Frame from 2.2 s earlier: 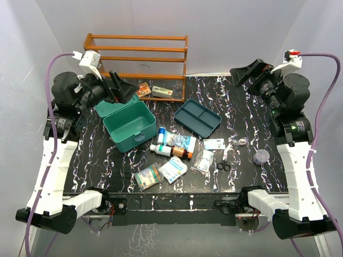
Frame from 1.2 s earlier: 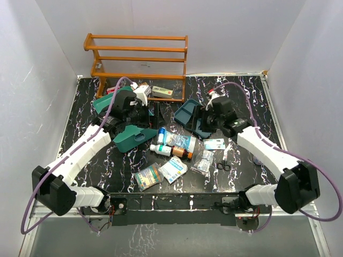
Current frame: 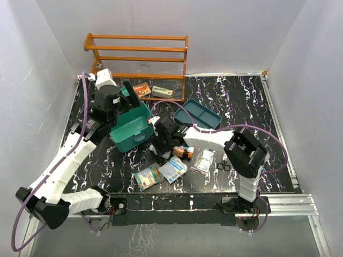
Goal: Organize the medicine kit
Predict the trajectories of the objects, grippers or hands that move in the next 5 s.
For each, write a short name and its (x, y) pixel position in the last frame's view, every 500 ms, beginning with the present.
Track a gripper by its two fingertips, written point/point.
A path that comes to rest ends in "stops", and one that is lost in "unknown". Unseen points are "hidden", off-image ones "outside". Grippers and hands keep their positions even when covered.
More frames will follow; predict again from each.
green medicine box with hinged lid: (126, 119) (126, 119) (126, 119) (128, 121) (131, 122) (133, 124) stops
white bottle with green label: (160, 152) (161, 151) (158, 124) hidden hidden hidden hidden hidden (154, 131) stops
blue-printed clear plastic pouch: (180, 141) hidden (181, 142) (182, 142) (184, 142) (185, 142) (188, 143) stops
small blue and white roll: hidden hidden (161, 136) (163, 136) (165, 136) (168, 135) (170, 135) stops
robot's left gripper: (117, 102)/(137, 95) (115, 104)/(134, 96) (98, 119)/(115, 107) (100, 139)/(112, 130) (104, 142)/(116, 133) (103, 142)/(116, 133) (103, 143)/(117, 134) (103, 143)/(117, 134) (103, 141)/(117, 132) (105, 119)/(121, 113) (120, 115)/(135, 112)
robot's right gripper: (158, 152)/(164, 147) (161, 153)/(165, 149) (156, 129)/(162, 126) (134, 119)/(140, 116) (144, 128)/(150, 125) (149, 127)/(156, 125) (151, 133)/(157, 131) (151, 135)/(159, 131) (145, 128)/(155, 124) (158, 117)/(171, 114) (184, 146)/(195, 145)

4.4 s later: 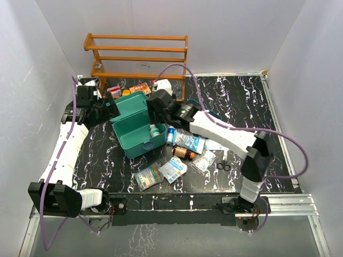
brown bottle with orange cap: (183, 153) (183, 153) (183, 153) (183, 153) (180, 151) (178, 151) (178, 151) (178, 150) (174, 152) (171, 154) (172, 156)
robot's left gripper: (103, 120)/(119, 113) (118, 116)/(133, 113) (129, 114)/(143, 112) (130, 112)/(144, 111) (133, 112)/(147, 112) (136, 114)/(150, 116) (136, 114)/(150, 117) (138, 117)/(151, 123) (154, 127)/(161, 143) (168, 142)/(168, 161) (171, 148)/(171, 159)
robot's right gripper: (153, 116)/(165, 113) (182, 142)/(194, 141) (185, 158)/(194, 154) (185, 156)/(192, 150) (186, 159)/(189, 157) (182, 159)/(186, 156) (180, 157)/(182, 155) (180, 155)/(184, 153) (174, 157)/(177, 157) (173, 160)/(176, 160) (172, 161)/(175, 161)

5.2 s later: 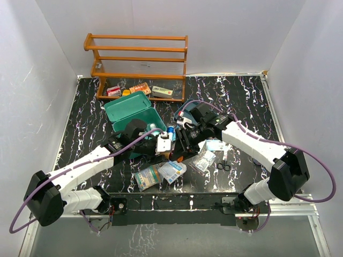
brown bottle with orange cap: (172, 156) (170, 146) (150, 126) (146, 126) (144, 130) (143, 134) (143, 135) (144, 134) (147, 133) stops
robot's left gripper: (171, 149)/(170, 159) (166, 145)/(168, 152) (149, 130)/(156, 133) (136, 135)/(143, 133) (136, 136)/(143, 133) (138, 136)/(148, 133) (135, 132)/(145, 128) (141, 134)/(148, 132) (146, 134)/(149, 133) (142, 136)/(148, 132) (143, 127)/(150, 125)
robot's right gripper: (172, 160)/(176, 161) (175, 131)/(184, 133) (178, 122)/(186, 126) (181, 124)/(190, 127) (184, 126)/(193, 128) (184, 124)/(194, 126) (186, 118)/(195, 119) (187, 120)/(197, 120) stops

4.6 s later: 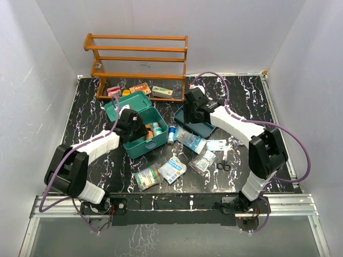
blue-printed clear plastic pouch: (189, 140) (189, 140) (189, 140) (189, 140) (189, 140) (189, 140) (189, 140) (189, 140) (190, 141) (188, 137) (183, 134)
robot's left gripper: (140, 135)/(148, 131) (144, 128)/(150, 125) (144, 132)/(148, 129) (145, 132)/(149, 129) (137, 125)/(145, 121) (122, 109)/(136, 107) (118, 131)/(136, 126) (122, 136)/(139, 131) (127, 133)/(143, 129) (134, 128)/(149, 124) (155, 117)/(166, 113)
robot's right gripper: (188, 120)/(197, 120) (187, 120)/(196, 119) (187, 119)/(196, 118) (186, 119)/(195, 119) (187, 119)/(197, 118) (190, 131)/(199, 130) (190, 141)/(199, 141) (186, 135)/(193, 133) (186, 138)/(189, 137) (187, 136)/(187, 136) (183, 127)/(183, 127)

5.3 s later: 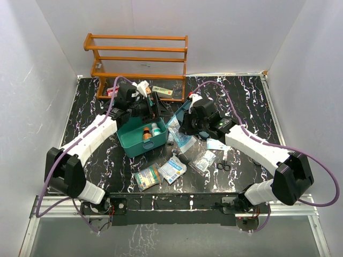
blue-printed clear plastic pouch: (180, 134) (177, 136) (171, 129) (165, 121) (141, 123) (130, 130) (130, 134) (131, 136) (132, 138) (129, 140) (129, 139)
robot's left gripper: (161, 119)/(171, 115) (169, 125)/(173, 122) (171, 125)/(171, 124) (166, 116)/(167, 116) (140, 112)/(140, 113) (130, 125)/(130, 125) (132, 128)/(132, 128) (132, 131)/(133, 131) (136, 134)/(136, 134) (128, 134)/(136, 135) (121, 127)/(133, 128)
robot's right gripper: (179, 130)/(179, 130) (175, 130)/(175, 130) (173, 130)/(174, 130) (175, 125)/(183, 123) (168, 124)/(177, 122) (164, 128)/(167, 127) (164, 125)/(165, 125) (163, 125)/(171, 121) (166, 113)/(176, 110) (166, 108)/(175, 106) (167, 113)/(176, 110)

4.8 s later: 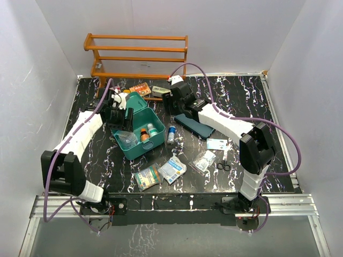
robot's left gripper: (123, 129)/(133, 130) (126, 130)/(133, 131) (122, 133)/(127, 133) (122, 129)/(131, 130) (128, 133)/(131, 134) (130, 138)/(133, 138) (130, 132)/(136, 133) (117, 105)/(135, 106) (115, 114)/(134, 114) (114, 136)/(132, 133) (115, 146)/(131, 140)
robot's right gripper: (166, 110)/(175, 107) (167, 112)/(176, 109) (167, 114)/(176, 112) (166, 114)/(175, 112) (166, 114)/(175, 111) (166, 114)/(175, 111) (169, 111)/(179, 109) (175, 121)/(185, 120) (160, 163)/(170, 160) (150, 173)/(158, 170) (152, 174)/(157, 173)

